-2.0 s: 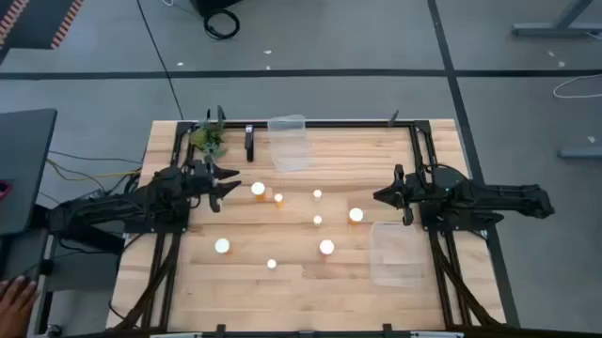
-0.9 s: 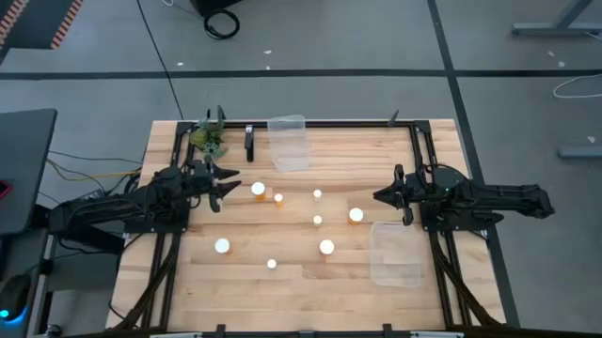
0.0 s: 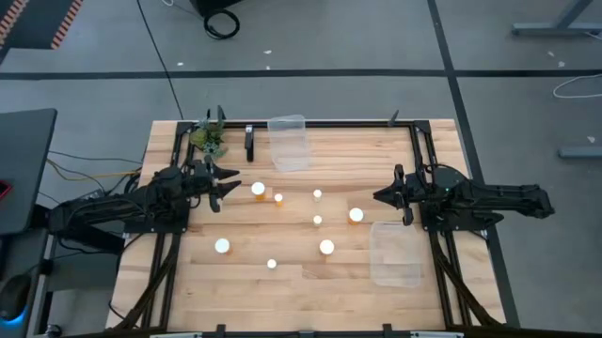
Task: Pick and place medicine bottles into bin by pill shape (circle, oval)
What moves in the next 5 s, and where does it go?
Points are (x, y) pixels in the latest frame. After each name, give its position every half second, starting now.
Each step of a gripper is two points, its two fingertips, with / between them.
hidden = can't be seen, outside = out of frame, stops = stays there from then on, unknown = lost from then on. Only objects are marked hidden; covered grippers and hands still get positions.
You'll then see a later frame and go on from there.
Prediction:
large amber pill bottle with white cap: (259, 192) (259, 192) (259, 192) (259, 192) (259, 192) (259, 192) (262, 191) (262, 191) (263, 191) (265, 186) (270, 170)
robot's left gripper: (240, 172)/(242, 181) (242, 182)/(242, 189) (242, 190)/(243, 198) (242, 192)/(244, 201) (247, 189)/(252, 200) (252, 189)/(257, 201) (259, 185)/(264, 198) (260, 184)/(265, 196) (261, 184)/(265, 195) (261, 182)/(265, 193) (267, 165)/(271, 176)

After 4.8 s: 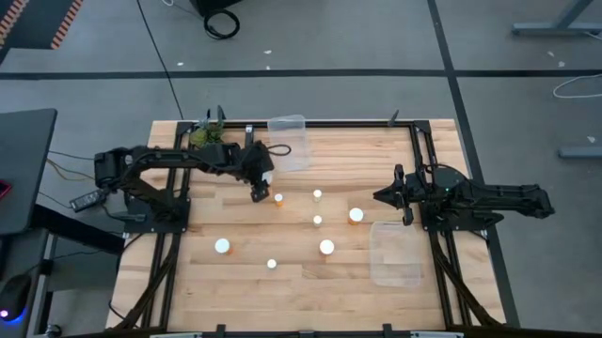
large amber pill bottle with white cap: (267, 180) (274, 155) (285, 139) (291, 127) (293, 124) (294, 126) (295, 130) stops
robot's left gripper: (265, 174)/(269, 185) (272, 150)/(277, 161) (283, 130)/(288, 141) (287, 124)/(293, 134) (291, 120)/(297, 130) (292, 126)/(298, 135) (292, 127)/(298, 136) (291, 125)/(298, 137) (294, 120)/(300, 134) (312, 143)/(314, 158) (322, 184)/(319, 199)

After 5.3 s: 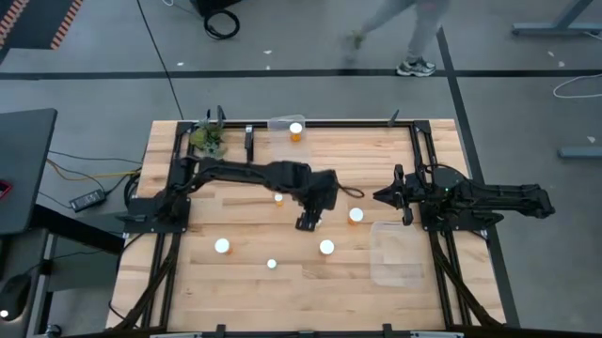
large amber pill bottle with white cap: (326, 248) hidden hidden hidden hidden hidden hidden hidden (335, 228) (333, 204) (326, 179)
robot's left gripper: (323, 203)/(320, 219) (324, 226)/(319, 243) (325, 241)/(320, 257) (331, 246)/(326, 263) (336, 250)/(331, 266) (341, 251)/(337, 266) (341, 252)/(337, 266) (342, 241)/(339, 255) (342, 222)/(340, 237) (337, 194)/(336, 210) (328, 170)/(329, 185)

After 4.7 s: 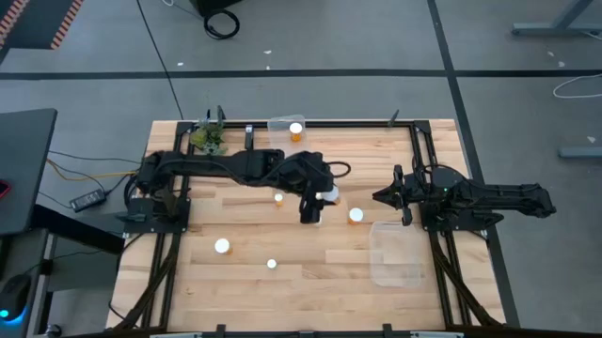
large amber pill bottle with white cap: (330, 194) (323, 168) (314, 143) (303, 122) (296, 116) (296, 124) hidden (293, 146) stops
robot's left gripper: (334, 185)/(333, 201) (324, 160)/(326, 175) (316, 136)/(320, 149) (301, 115)/(307, 127) (295, 111)/(301, 122) (294, 119)/(300, 130) (296, 129)/(301, 140) (292, 141)/(297, 151) (291, 145)/(296, 155) (290, 142)/(296, 154) (289, 146)/(292, 161)

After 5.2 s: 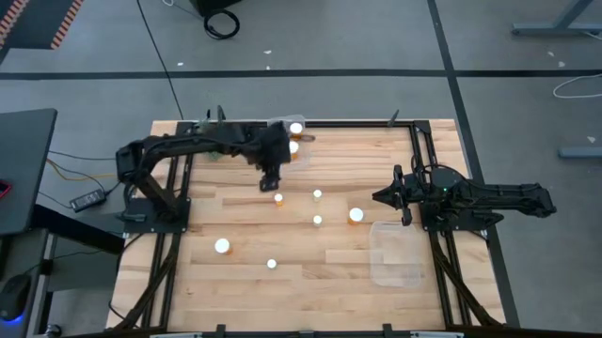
large amber pill bottle with white cap: (224, 247) (224, 247) (224, 247) (224, 247) hidden hidden hidden hidden hidden (246, 226) (255, 211)
robot's left gripper: (279, 165)/(280, 179) (252, 200)/(252, 214) (234, 220)/(233, 234) (220, 230)/(221, 242) (203, 242)/(204, 253) (212, 239)/(216, 258) (223, 240)/(227, 259) (224, 240)/(227, 257) (226, 242)/(228, 253) (240, 228)/(242, 240) (255, 204)/(256, 217)

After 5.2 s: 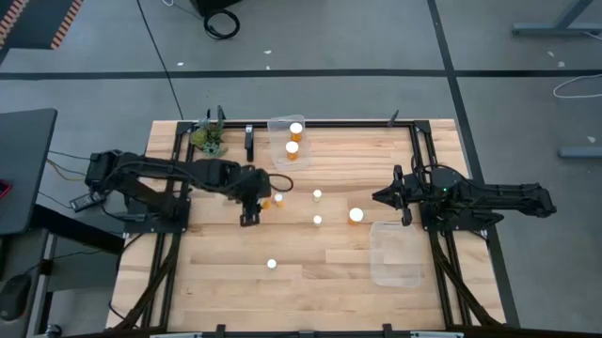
large amber pill bottle with white cap: (262, 201) (274, 182) (282, 159) (290, 135) (295, 130) (293, 115) (292, 118) (285, 129) (283, 131) hidden hidden
robot's left gripper: (261, 195)/(262, 208) (273, 176)/(274, 189) (286, 153)/(288, 166) (291, 128)/(295, 141) (293, 125)/(296, 137) (291, 111)/(296, 122) (287, 114)/(293, 124) (281, 128)/(286, 138) stops

